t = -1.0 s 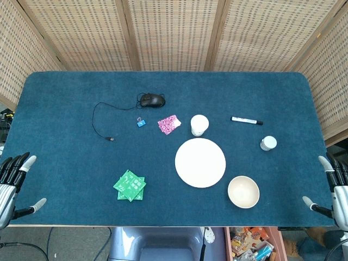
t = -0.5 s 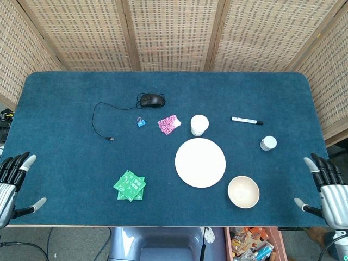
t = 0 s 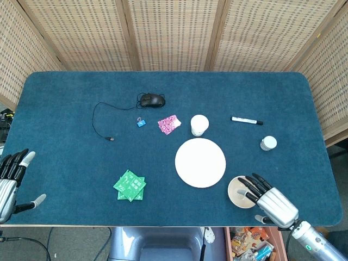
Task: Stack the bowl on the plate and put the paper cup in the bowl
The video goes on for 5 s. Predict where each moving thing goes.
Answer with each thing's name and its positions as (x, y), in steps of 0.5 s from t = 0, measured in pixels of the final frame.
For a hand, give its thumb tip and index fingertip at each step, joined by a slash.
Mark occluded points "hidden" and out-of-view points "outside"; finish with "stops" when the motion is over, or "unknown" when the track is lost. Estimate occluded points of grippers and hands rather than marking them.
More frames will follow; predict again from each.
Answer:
beige bowl: (244, 192) (244, 192) (238, 191) (224, 174) (204, 161) (193, 156) (194, 156) (193, 156) (198, 160) stops
left robot hand: (45, 195)/(34, 152) (45, 194)/(34, 151) (43, 193)/(32, 151) (43, 191)/(32, 149) (44, 190)/(33, 147) (45, 189)/(34, 146) (45, 189)/(35, 147) (45, 189)/(34, 146) (46, 189)/(35, 146) (46, 188)/(36, 145) (46, 185)/(36, 143)
right robot hand: (256, 216)/(238, 191) (251, 217)/(237, 197) (243, 207)/(237, 197) (235, 185)/(230, 177) (217, 169)/(212, 161) (203, 164)/(197, 155) (205, 164)/(199, 155) (204, 165)/(197, 154) (211, 170)/(196, 149) (210, 151)/(195, 128) (205, 137)/(195, 117)

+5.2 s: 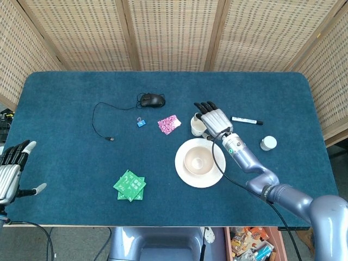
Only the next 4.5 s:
white paper cup: (200, 125) (200, 125) (194, 126) (197, 132) (201, 146) (202, 160) (197, 159) (197, 159) (196, 161) (200, 159)
left robot hand: (46, 184)/(36, 142) (47, 183)/(36, 141) (47, 183)/(37, 141) (49, 184)/(40, 143) (51, 186)/(43, 144) stops
right robot hand: (203, 134)/(195, 116) (201, 138)/(196, 122) (199, 133)/(194, 122) (203, 140)/(199, 129) (209, 154)/(204, 144) (211, 168)/(205, 159) (204, 167)/(198, 158) (205, 166)/(198, 156) (207, 166)/(197, 155) (215, 165)/(203, 153)

